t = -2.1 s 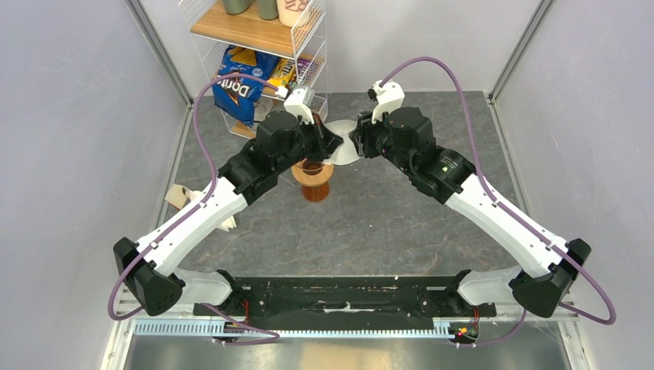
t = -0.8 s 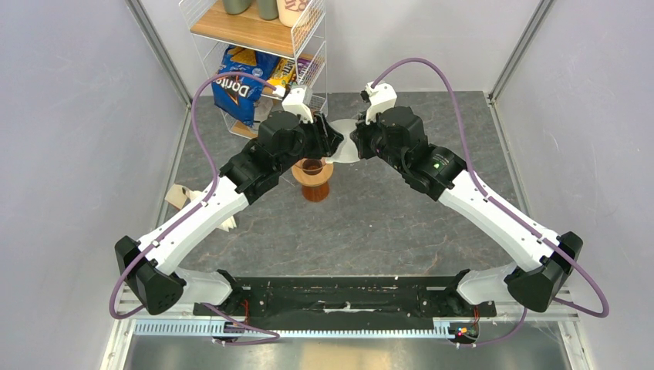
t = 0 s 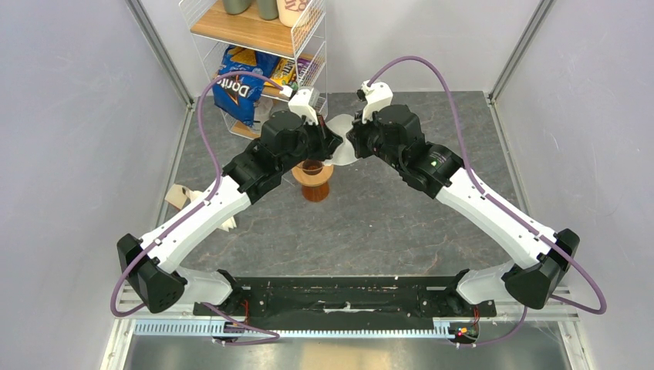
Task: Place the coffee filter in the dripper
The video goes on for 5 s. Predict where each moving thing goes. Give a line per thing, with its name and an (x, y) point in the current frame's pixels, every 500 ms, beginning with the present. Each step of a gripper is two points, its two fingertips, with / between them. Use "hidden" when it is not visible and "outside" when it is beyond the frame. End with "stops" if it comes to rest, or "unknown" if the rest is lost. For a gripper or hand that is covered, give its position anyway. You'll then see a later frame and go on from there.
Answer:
white paper coffee filter: (341, 141) (341, 141) (339, 142) (339, 143) (341, 144) (341, 144) (340, 144) (347, 167) (355, 194) (359, 217) (360, 215)
robot's left gripper: (342, 139)/(342, 139) (343, 138)/(343, 138) (338, 138)/(338, 138) (337, 138)/(337, 138) (322, 138)/(330, 138) (329, 140)/(329, 140) (337, 144)/(337, 144) (331, 145)/(347, 152) (295, 168)/(301, 196) (327, 190)/(324, 220) (340, 201)/(338, 220)
robot's right gripper: (349, 133)/(349, 133) (348, 134)/(348, 134) (348, 139)/(360, 134) (357, 138)/(357, 138) (360, 137)/(360, 137) (358, 137)/(358, 137) (348, 141)/(348, 141) (355, 141)/(355, 141) (366, 177)/(366, 177) (357, 206)/(357, 206) (358, 199)/(358, 199)

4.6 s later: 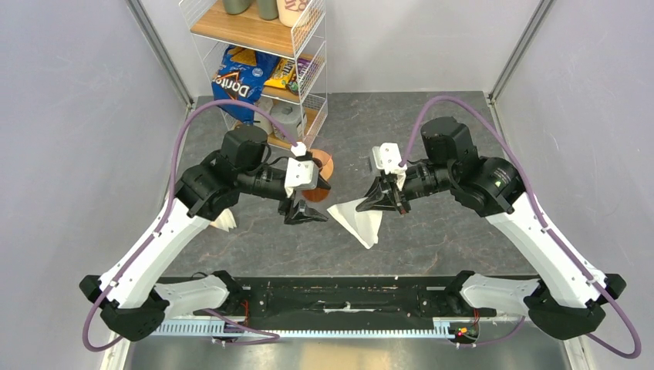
white paper coffee filter: (358, 220) (361, 214) (363, 207) (362, 201) (361, 197) (360, 197) (359, 204) (361, 208) (359, 215) stops
robot's left gripper: (331, 190)/(328, 218) (340, 203)/(339, 216) (320, 191)/(324, 202) (335, 178)/(337, 182) (337, 180)/(338, 183) (338, 183)/(338, 183) (337, 187)/(337, 187) (336, 179)/(336, 181) (327, 179)/(326, 210) (334, 199)/(329, 221) (337, 206)/(335, 216)
robot's right gripper: (356, 207)/(356, 207) (358, 199)/(358, 199) (366, 190)/(366, 190) (360, 183)/(360, 183) (360, 182)/(360, 182) (361, 182)/(361, 182) (366, 184)/(366, 184) (370, 183)/(370, 183) (364, 195)/(364, 195) stops

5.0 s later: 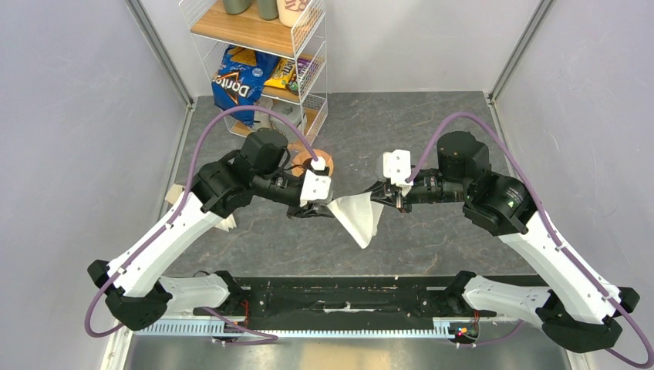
white paper coffee filter: (357, 217) (359, 213) (365, 217) (363, 217) (361, 213) (359, 187) (350, 156) (345, 148) (343, 147) (338, 147) (332, 148)
robot's left gripper: (337, 207)/(336, 215) (336, 213)/(336, 213) (326, 203)/(326, 215) (339, 201)/(338, 205) (337, 191)/(337, 191) (321, 166)/(328, 173) (298, 152)/(316, 162) (314, 144)/(337, 156) (322, 139)/(336, 145) (328, 139)/(331, 141) (335, 142)/(335, 142)
robot's right gripper: (359, 196)/(359, 196) (359, 195)/(359, 195) (366, 192)/(366, 192) (365, 192)/(365, 192) (369, 194)/(369, 194) (370, 177)/(370, 177) (366, 139)/(366, 139) (364, 131)/(364, 131) (359, 136)/(359, 136) (355, 138)/(355, 138) (343, 145)/(343, 145)

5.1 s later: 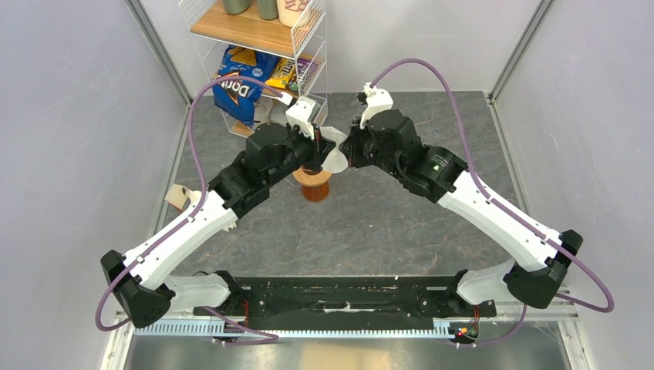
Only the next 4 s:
white paper coffee filter: (332, 149) (309, 142) (305, 136) (314, 149) (312, 153) stops
robot's left gripper: (335, 142)/(335, 142) (321, 145)/(321, 145) (307, 135)/(307, 135) (304, 150)/(308, 150) (295, 144)/(310, 146) (290, 137)/(301, 142) (299, 157)/(302, 158) (301, 159)/(304, 160) (292, 132)/(309, 140)
robot's right gripper: (342, 145)/(342, 145) (335, 148)/(348, 143) (346, 148)/(375, 135) (354, 149)/(383, 137) (356, 148)/(386, 136) (357, 153)/(385, 138) (363, 153)/(391, 139) (363, 153)/(391, 139) (367, 148)/(394, 135)

